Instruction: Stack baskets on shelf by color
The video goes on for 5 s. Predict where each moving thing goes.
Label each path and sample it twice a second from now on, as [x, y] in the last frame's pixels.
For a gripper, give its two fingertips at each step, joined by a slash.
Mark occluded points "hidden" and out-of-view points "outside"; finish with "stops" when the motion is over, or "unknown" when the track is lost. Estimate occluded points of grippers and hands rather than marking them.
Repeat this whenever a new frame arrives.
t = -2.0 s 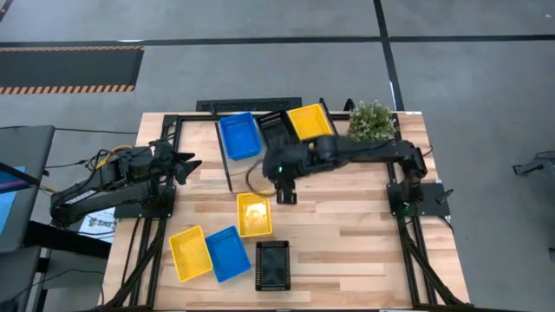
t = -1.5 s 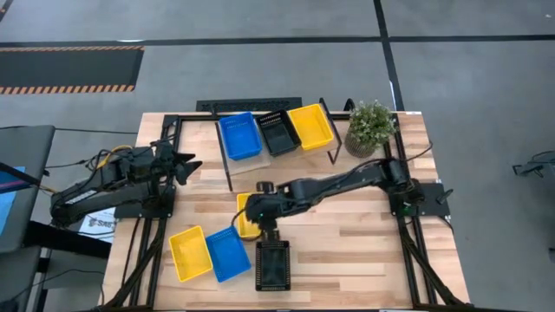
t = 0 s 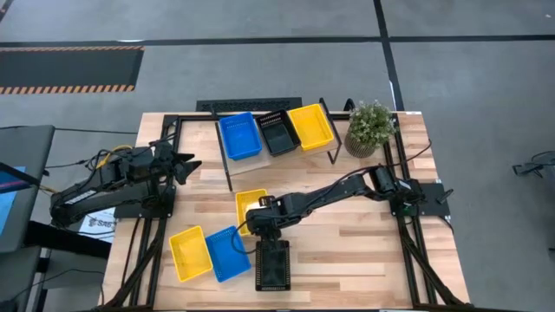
yellow plastic basket: [253, 212] [256, 197] [279, 155] [307, 111] [311, 112] [311, 114] [312, 115] [311, 119] stops
robot's right gripper: [264, 233]/[263, 225] [263, 222]/[263, 222] [296, 167]/[296, 166] [317, 130]/[317, 129] [323, 131]/[323, 130] [325, 134]/[324, 132] [326, 132]/[325, 128] [325, 131]/[324, 127] [322, 131]/[320, 121] [306, 173]/[305, 162] [274, 231]/[271, 217]

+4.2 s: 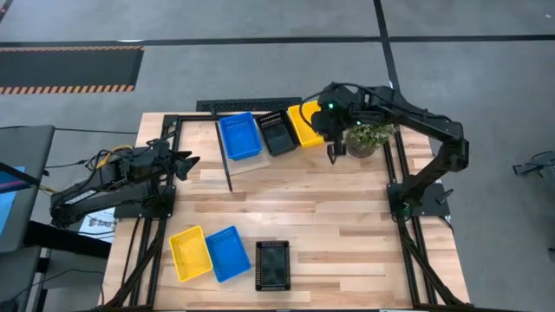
black plastic basket: [272, 265] [272, 265] [272, 265] [272, 265] [272, 265] [276, 261] [276, 222] [277, 150] [282, 123] stops
robot's right gripper: [317, 136]/[316, 126] [294, 201]/[293, 189] [273, 242]/[270, 230] [272, 246]/[270, 235] [275, 245]/[274, 237] [275, 241]/[275, 240] [272, 214]/[272, 214] [295, 122]/[295, 122] [295, 111]/[295, 111] [290, 106]/[290, 100] [284, 118]/[284, 106]

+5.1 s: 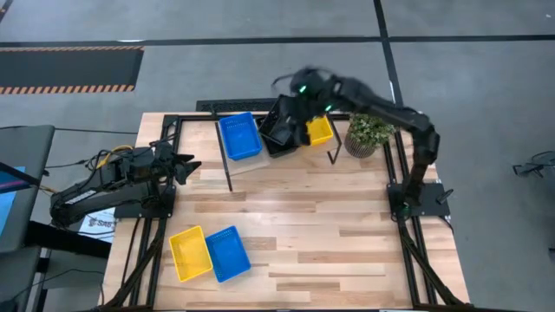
black plastic basket: [284, 120] [284, 124] [285, 124] [285, 124] [283, 127] [279, 126] [280, 112] [283, 97] [280, 108] [278, 118] [278, 124]
robot's right gripper: [281, 128]/[281, 116] [275, 144]/[274, 133] [282, 132]/[282, 121] [300, 139]/[297, 128] [300, 134]/[296, 124] [301, 128]/[300, 125] [297, 120]/[297, 120] [288, 120]/[288, 119] [277, 139]/[277, 138] [277, 138]/[281, 135] [265, 135]/[269, 131]

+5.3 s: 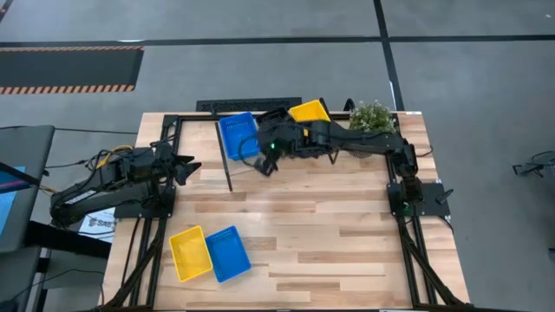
blue plastic basket: [227, 254] [227, 254] [227, 254] [227, 254] [227, 254] [229, 251] [231, 248] [239, 247] [239, 199] [246, 133] [248, 123]
robot's right gripper: [261, 147]/[265, 141] [235, 210]/[235, 203] [223, 231]/[221, 219] [228, 232]/[226, 222] [229, 231]/[227, 221] [230, 230]/[228, 220] [232, 234]/[231, 223] [237, 227]/[237, 226] [238, 185]/[238, 185] [251, 100]/[251, 99] [247, 105]/[247, 104]

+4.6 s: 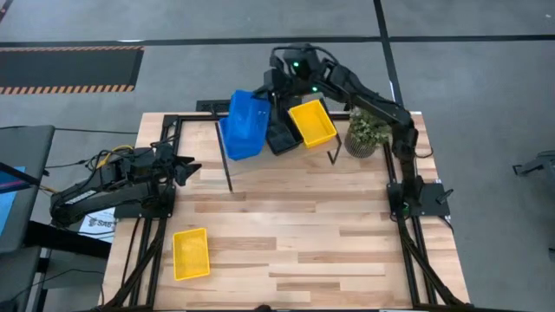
blue plastic basket: [248, 120] [248, 124] [245, 130] [241, 133] stops
yellow plastic basket: [191, 254] [191, 254] [191, 254] [191, 254] [191, 254] [191, 254] [191, 254] [191, 254] [195, 253] [198, 251] [252, 233]
robot's left gripper: [196, 160]/[202, 165] [195, 159]/[201, 164] [195, 159]/[201, 164] [195, 159]/[201, 164] [194, 158]/[201, 162] [194, 158]/[201, 163] [202, 178]/[205, 184] [201, 211]/[205, 220] [187, 225]/[191, 238] [205, 228]/[208, 241] [279, 199]/[281, 212]
robot's right gripper: [251, 98]/[251, 97] [246, 105]/[246, 103] [248, 110]/[247, 105] [246, 112]/[246, 99] [232, 98]/[235, 90] [233, 99]/[235, 92] [243, 113]/[244, 104] [272, 136]/[272, 125] [267, 148]/[267, 138] [266, 156]/[266, 146] [267, 167]/[267, 158]

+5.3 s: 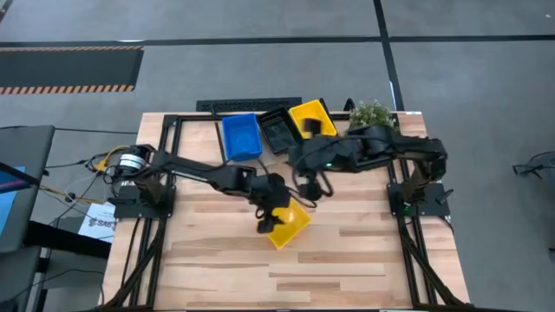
yellow plastic basket: [284, 223] [284, 223] [284, 223] [285, 222] [289, 221] [301, 186] [314, 125] [318, 113] [320, 113] [301, 105] [300, 103]
robot's left gripper: [285, 207]/[282, 221] [234, 198]/[233, 215] [205, 165]/[212, 179] stops
robot's right gripper: [283, 162]/[284, 152] [322, 164]/[326, 155] [305, 195]/[315, 185] [297, 208]/[306, 199] [299, 210]/[303, 206] [305, 178]/[305, 178] [324, 97]/[324, 96] [318, 92]/[318, 91] [316, 93]/[316, 89] [321, 94]/[320, 89] [308, 108]/[307, 94]

